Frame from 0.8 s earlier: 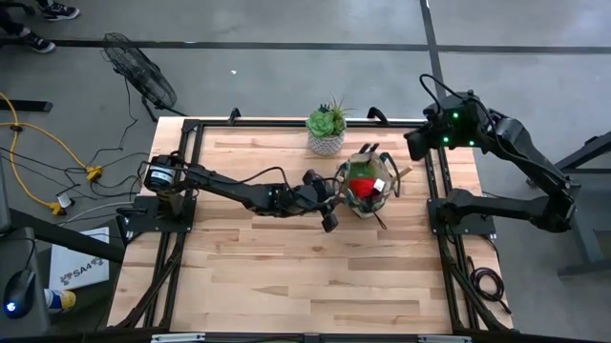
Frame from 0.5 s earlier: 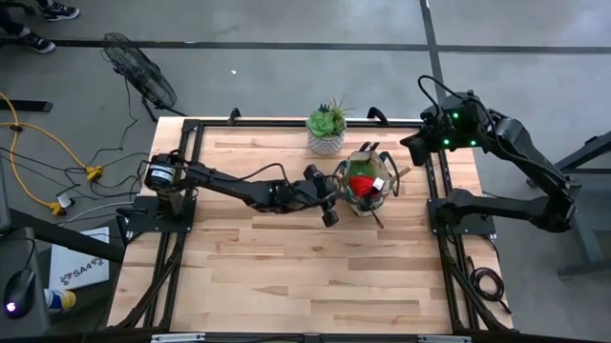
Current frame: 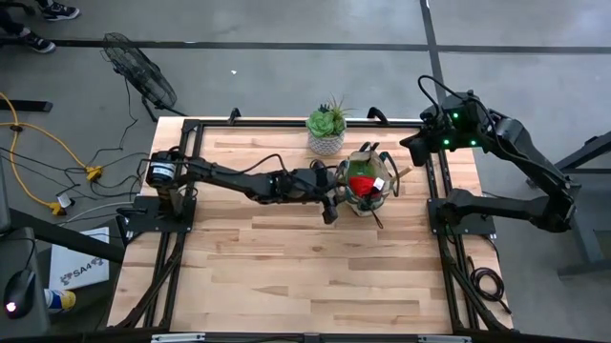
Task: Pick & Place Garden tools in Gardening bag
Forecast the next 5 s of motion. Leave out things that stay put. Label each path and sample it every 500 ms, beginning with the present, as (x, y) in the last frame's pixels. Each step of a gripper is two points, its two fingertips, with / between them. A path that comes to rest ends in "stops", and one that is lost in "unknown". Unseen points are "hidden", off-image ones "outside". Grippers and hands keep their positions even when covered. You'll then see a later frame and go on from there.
robot's left gripper: (348, 185)/(351, 196) (340, 170)/(345, 182) (300, 165)/(304, 177) (273, 174)/(276, 185) (260, 177)/(263, 186) (259, 178)/(262, 187) (256, 180)/(260, 190) (251, 181)/(254, 191) (242, 178)/(246, 187) stops
robot's right gripper: (399, 143)/(400, 143) (396, 152)/(396, 151) (371, 173)/(371, 172) (344, 188)/(344, 188) (342, 181)/(342, 181) (348, 179)/(348, 179) (346, 188)/(348, 180) (336, 192)/(338, 178) (336, 188)/(337, 180) stops

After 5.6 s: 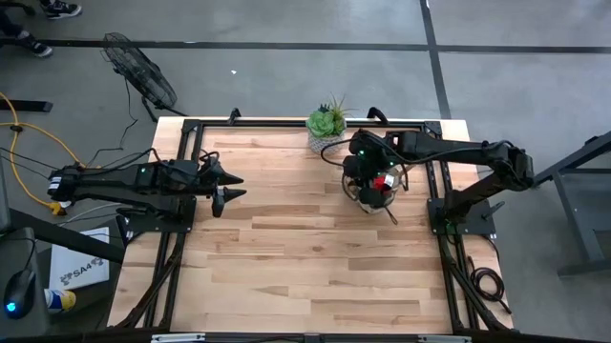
robot's left gripper: (243, 181)/(246, 191) (241, 176)/(244, 186) (241, 176)/(244, 185) (240, 175)/(244, 185) (236, 170)/(241, 178) (240, 181)/(242, 192) (239, 186)/(239, 197) stops
robot's right gripper: (348, 184)/(347, 181) (355, 186)/(355, 181) (358, 180)/(359, 174) (373, 171)/(375, 166) (385, 184)/(388, 180) (373, 198)/(372, 194) (382, 199)/(380, 194) (389, 198)/(387, 193) (387, 207)/(384, 202) (391, 216)/(387, 211) (390, 216)/(387, 211)

